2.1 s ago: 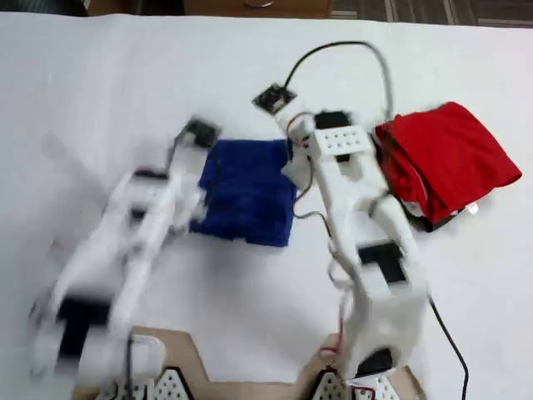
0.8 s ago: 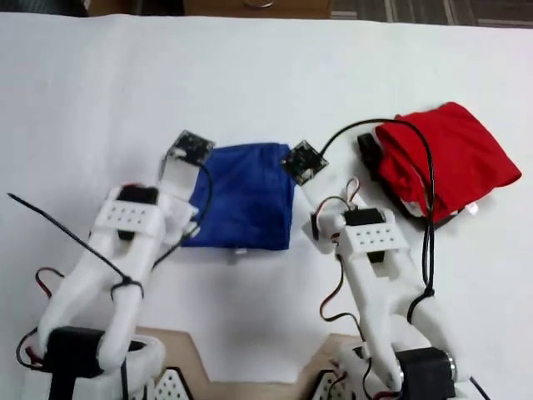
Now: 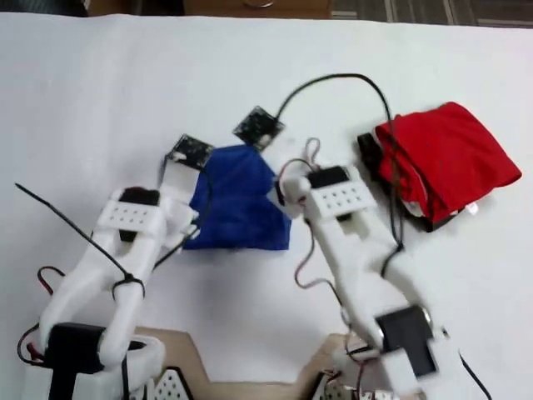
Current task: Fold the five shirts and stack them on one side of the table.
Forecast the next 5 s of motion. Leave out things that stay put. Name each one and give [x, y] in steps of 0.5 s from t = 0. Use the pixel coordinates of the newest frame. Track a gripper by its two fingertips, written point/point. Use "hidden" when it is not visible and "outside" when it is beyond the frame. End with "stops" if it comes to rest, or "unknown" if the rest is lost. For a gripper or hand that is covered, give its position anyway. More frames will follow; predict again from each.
folded blue shirt: [236, 198] [236, 196] [236, 194] [235, 193] [233, 193] [233, 193] [233, 193] [233, 193] [241, 184] [259, 159] [239, 155]
left gripper: [196, 224]/[189, 219] [191, 223]/[183, 218] [186, 222]/[177, 217] [165, 219]/[154, 215] [111, 220]/[98, 218] [73, 229]/[59, 229] stops
right gripper: [283, 200]/[293, 191] [285, 186]/[295, 177] [287, 172]/[296, 163] [287, 162]/[296, 154] [286, 167]/[296, 158] [281, 179]/[292, 168] [267, 181]/[279, 172] [267, 179]/[275, 173] [277, 167]/[283, 162] [299, 139]/[305, 134] [270, 145]/[273, 136]

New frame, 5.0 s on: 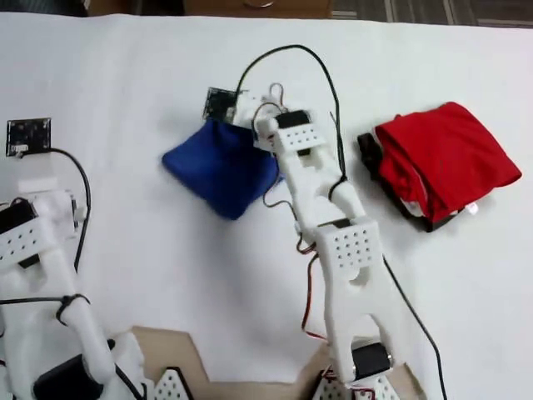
folded blue shirt: [239, 155] [239, 155] [239, 155] [239, 155] [239, 155] [239, 154] [241, 150] [246, 148] [263, 147] [305, 139] [372, 126]
right gripper: [270, 145]/[273, 136] [266, 149]/[274, 138] [262, 152]/[274, 140] [257, 158]/[275, 146] [254, 171]/[277, 165] [254, 166]/[275, 164] [263, 161]/[276, 161] [277, 159]/[285, 158] [297, 149]/[305, 147] [335, 125]/[343, 121] [392, 108]/[399, 106]

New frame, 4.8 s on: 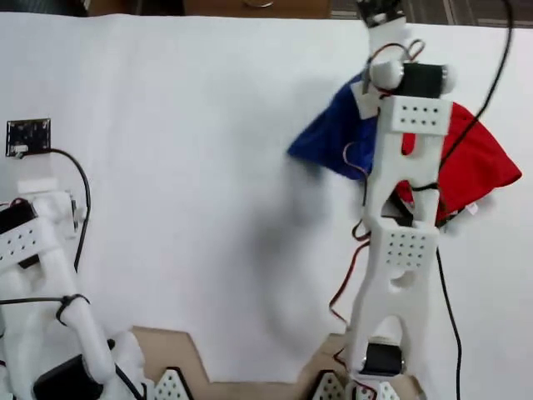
folded blue shirt: [354, 129] [400, 121] [433, 122] [438, 137] [446, 148] [451, 151] stops
left gripper: [73, 230]/[59, 230] [90, 238]/[77, 238] [92, 238]/[78, 238] [95, 236]/[81, 236] [97, 236]/[83, 235] [97, 236]/[83, 235] [97, 236]/[83, 235] [97, 236]/[83, 235] [100, 234]/[87, 232] [102, 233]/[89, 231] [96, 234]/[83, 233]
right gripper: [372, 108]/[380, 106] [421, 108]/[428, 107] [463, 110]/[471, 109] [473, 132]/[481, 131] [482, 154]/[490, 152] [478, 165]/[496, 162] [475, 133]/[494, 133] [463, 142]/[483, 139] [446, 142]/[466, 138] [406, 145]/[426, 140] [365, 143]/[384, 137]

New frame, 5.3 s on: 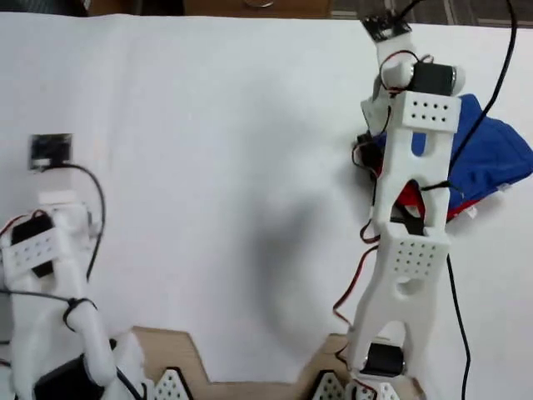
teal printed shirt: hidden hidden hidden hidden hidden hidden [78, 139] [168, 90] [203, 135] [231, 185] [231, 187]
left gripper: [87, 237]/[73, 237] outside outside outside outside outside [71, 123]/[63, 122] [137, 62]/[129, 59] [173, 108]/[162, 103] [207, 171]/[192, 165] [183, 173]/[162, 165]
right gripper: [369, 133]/[388, 127] [336, 139]/[354, 130] [308, 148]/[325, 136] [311, 159]/[328, 146] [310, 160]/[327, 148] [309, 160]/[325, 148] [337, 158]/[355, 148] [382, 158]/[401, 152] [393, 156]/[413, 151] [402, 152]/[422, 148] [340, 151]/[358, 143]

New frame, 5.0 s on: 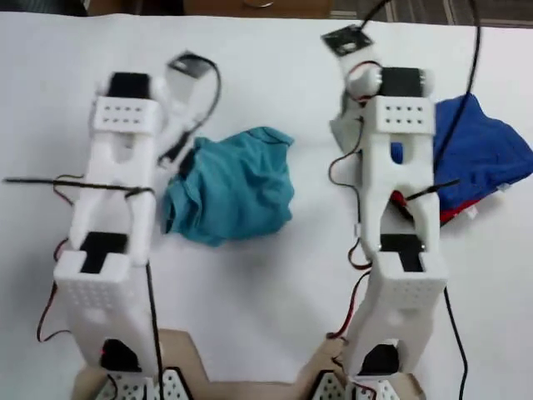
teal printed shirt: [231, 187] [231, 187] [231, 187] [231, 187] [231, 187] [231, 187] [232, 187] [233, 182] [234, 174] stops
left gripper: [183, 173]/[162, 165] [77, 177]/[52, 172] outside outside outside outside outside outside outside outside outside
right gripper: [340, 151]/[358, 143] [266, 173]/[283, 161] [210, 215]/[222, 200] [190, 226]/[201, 210] [210, 198]/[223, 183] [205, 208]/[216, 192] [189, 240]/[199, 223] [198, 239]/[206, 226] [218, 211]/[226, 201] [218, 204]/[227, 191] [209, 210]/[218, 196]

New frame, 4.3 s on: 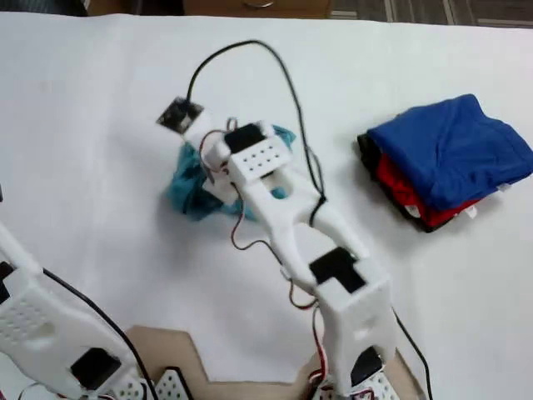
teal printed shirt: [233, 174] [233, 176] [233, 177] [232, 178] [232, 178] [232, 178] [214, 172] [173, 165] [202, 172] [218, 176] [220, 175]
left gripper: outside outside outside outside outside outside outside outside outside [14, 202]/[0, 205] [146, 179]/[124, 167]
right gripper: [222, 202]/[231, 189] [213, 207]/[222, 194] [204, 213]/[213, 199] [195, 219]/[204, 204] [189, 224]/[199, 210] [213, 197]/[219, 190] [208, 152]/[214, 146] [172, 125]/[179, 119] [228, 110]/[235, 104] [272, 138]/[282, 130] [315, 118]/[331, 107]

